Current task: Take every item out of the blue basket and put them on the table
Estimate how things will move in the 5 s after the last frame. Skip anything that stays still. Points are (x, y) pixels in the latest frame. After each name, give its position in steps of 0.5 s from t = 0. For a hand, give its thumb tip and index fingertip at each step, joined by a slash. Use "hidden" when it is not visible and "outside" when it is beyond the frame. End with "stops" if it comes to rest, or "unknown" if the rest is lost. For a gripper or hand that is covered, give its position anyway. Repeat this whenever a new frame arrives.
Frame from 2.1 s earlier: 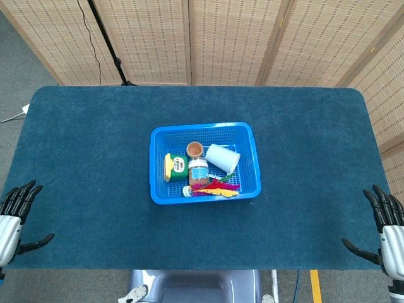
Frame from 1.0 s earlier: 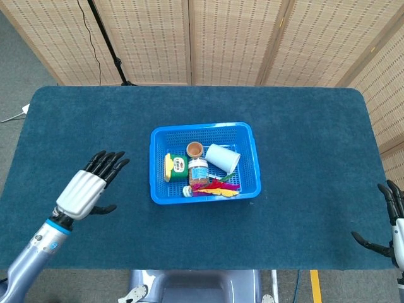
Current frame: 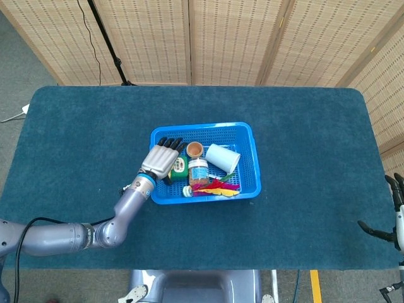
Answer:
green container with yellow lid: (176, 167) (176, 167) (182, 166) (171, 152) (112, 143) (102, 162) (106, 169) stops
left robot hand: (170, 184)/(187, 144) (174, 187)/(188, 148) (179, 181)/(190, 150) (169, 170)/(178, 134) (114, 160)/(114, 124) (99, 174)/(95, 134) (78, 187)/(66, 140) (50, 202)/(30, 152) (46, 206)/(24, 154) (49, 206)/(28, 154) (51, 205)/(32, 153)
right robot hand: (359, 222)/(385, 175) (357, 220)/(383, 175) (357, 220)/(384, 175) (355, 221)/(381, 176) (350, 224)/(374, 179) (340, 221)/(358, 174) (312, 202)/(318, 152) (256, 179)/(250, 130) (218, 171)/(209, 129) (219, 171)/(212, 135) (223, 170)/(217, 138)

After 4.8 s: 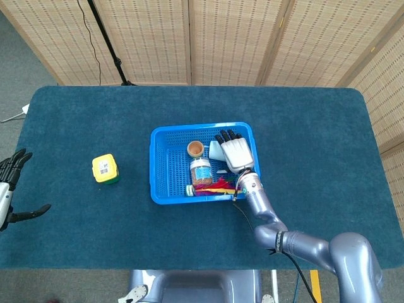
light blue mug: (225, 154) (224, 155) (222, 151) (244, 127) (278, 140) (298, 158) (298, 163) stops
left robot hand: (50, 205)/(32, 153) (51, 205)/(33, 153) (53, 206)/(36, 155) (59, 211)/(46, 160) (61, 214)/(49, 162) (62, 215)/(51, 164) (61, 215)/(49, 164) (60, 214)/(48, 163) (60, 211)/(49, 161) stops
right robot hand: (222, 170)/(216, 136) (225, 169)/(218, 140) (226, 163)/(216, 134) (248, 141)/(242, 108) (281, 154)/(278, 123) (293, 166)/(293, 130) (267, 165)/(264, 123) (229, 167)/(220, 124) (211, 178)/(189, 142) (205, 182)/(182, 168) (201, 182)/(185, 177)

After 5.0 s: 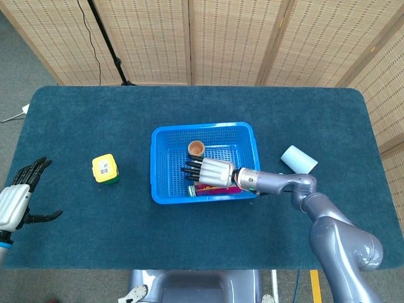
clear jar with blue label: (203, 172) (203, 172) (206, 171) (217, 153) (260, 123) (274, 134) (267, 140) stops
left robot hand: (62, 211)/(52, 161) (64, 211)/(54, 161) (64, 211)/(55, 161) (66, 214)/(58, 163) (70, 217)/(64, 166) stops
right robot hand: (201, 182)/(185, 177) (211, 177)/(192, 169) (211, 179)/(195, 172) (220, 162)/(202, 153) (266, 135)/(248, 113) (280, 146)/(268, 121) (269, 151)/(251, 114) (244, 168)/(223, 130) (230, 182)/(205, 148) (229, 190)/(205, 160) (227, 192)/(202, 164)

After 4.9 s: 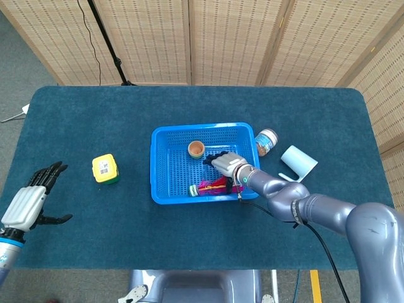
colourful feather shuttlecock: (218, 186) (217, 187) (212, 181) (216, 158) (256, 124) (283, 112) (285, 114) stops
left robot hand: (72, 215)/(68, 166) (71, 215)/(66, 165) (71, 215)/(66, 165) (71, 216)/(66, 166) (73, 218)/(69, 168) (78, 217)/(74, 167) (90, 212)/(90, 162) (129, 199)/(140, 152) (167, 192)/(182, 154) (184, 182)/(195, 151) (192, 179)/(202, 150)
right robot hand: (228, 192)/(203, 162) (223, 193)/(199, 169) (216, 185)/(202, 170) (217, 162)/(211, 150) (256, 130)/(253, 118) (286, 129)/(283, 103) (303, 150)/(300, 104) (340, 179)/(350, 131) (363, 210)/(385, 163) stops

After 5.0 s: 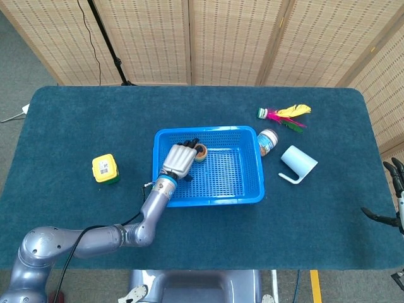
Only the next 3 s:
small terracotta pot: (199, 153) (201, 156) (206, 159) (213, 156) (153, 133) (111, 130) (126, 137)
left robot hand: (192, 179)/(202, 150) (195, 173)/(205, 152) (201, 167)/(206, 152) (205, 165)/(211, 148) (147, 143)/(146, 126) (108, 140)/(104, 124) (124, 161)/(119, 127)
right robot hand: (362, 208)/(383, 162) (360, 208)/(382, 162) (360, 207)/(381, 162) (359, 208)/(379, 163) (352, 213)/(370, 165) (345, 217)/(359, 170) (339, 218)/(351, 170)

